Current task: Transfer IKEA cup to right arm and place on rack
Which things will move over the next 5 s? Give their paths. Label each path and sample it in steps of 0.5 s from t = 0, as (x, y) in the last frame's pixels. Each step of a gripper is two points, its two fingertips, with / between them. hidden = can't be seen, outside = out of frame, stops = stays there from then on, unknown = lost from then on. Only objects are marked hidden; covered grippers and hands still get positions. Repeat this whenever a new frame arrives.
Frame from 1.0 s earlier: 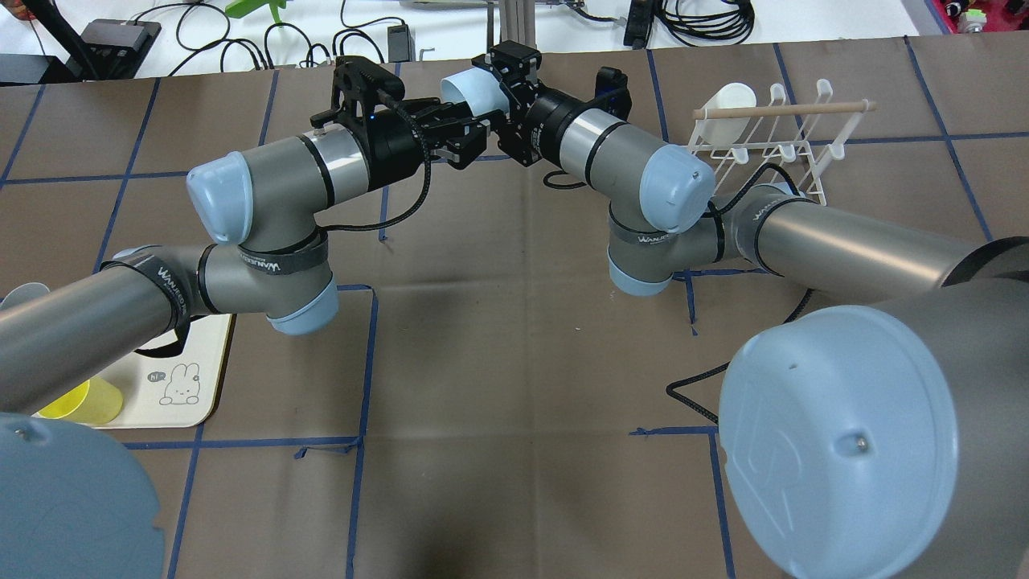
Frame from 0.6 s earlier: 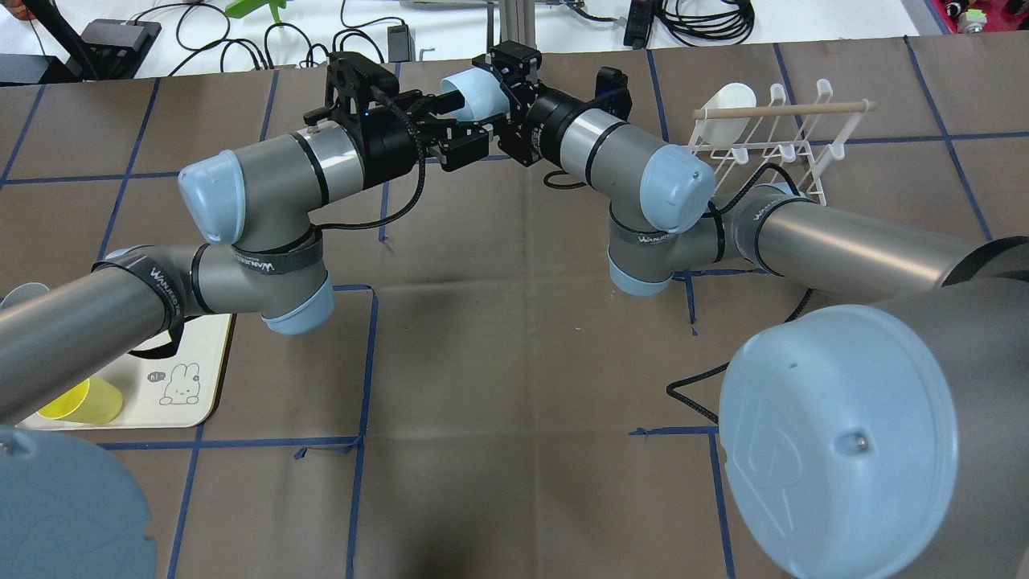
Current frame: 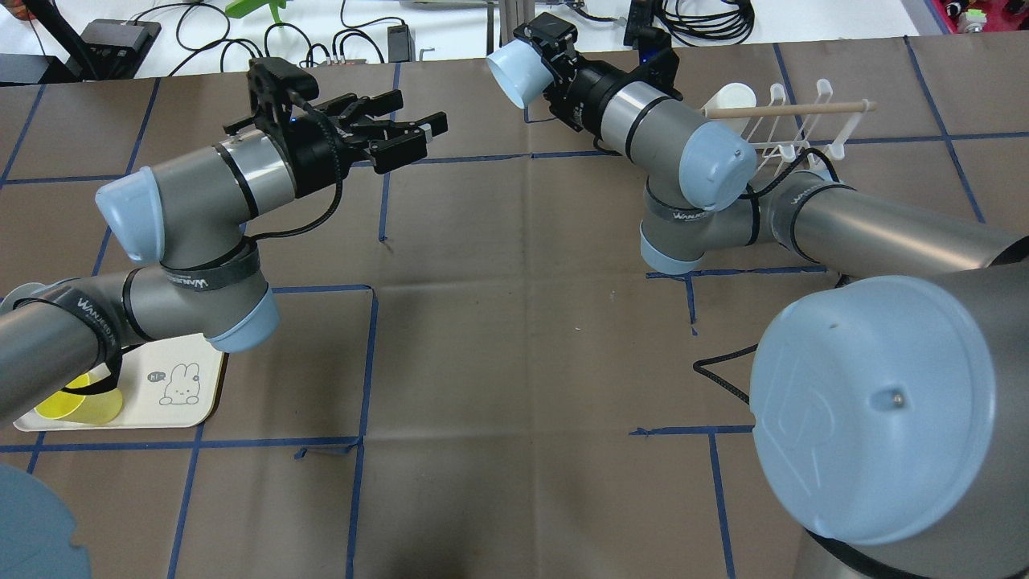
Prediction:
light blue cup: (521, 71) (582, 52) (654, 37) hidden (843, 13) (849, 22) (849, 27) (843, 36) (838, 46) (833, 56) (817, 92)
robot's left gripper: (402, 97)/(443, 118) (374, 78)/(417, 92) (329, 72)/(379, 69) (271, 130)/(333, 121) (227, 157)/(304, 151) (222, 178)/(303, 174) (237, 176)/(315, 172) (245, 186)/(321, 181) stops
robot's right gripper: (523, 29)/(535, 70) (583, 10)/(610, 35) outside outside (814, 6)/(862, 3) (820, 27)/(867, 26) (820, 26)/(866, 25) (814, 33)/(859, 33) (809, 45)/(853, 45) (806, 52)/(849, 54) (802, 48)/(862, 50)

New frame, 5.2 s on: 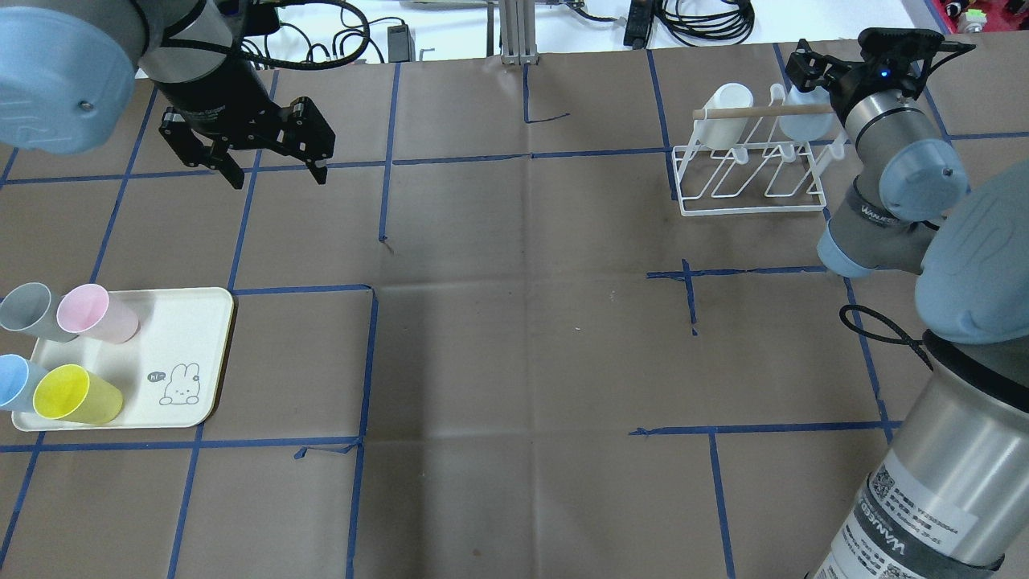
robot's right gripper: (804, 44)/(864, 46) (805, 10)/(868, 11) outside (756, 39)/(825, 47) (705, 151)/(775, 160) (696, 222)/(775, 221) (729, 216)/(820, 209) (717, 240)/(805, 235) (717, 241)/(803, 236) (718, 233)/(806, 229) (719, 223)/(807, 219)

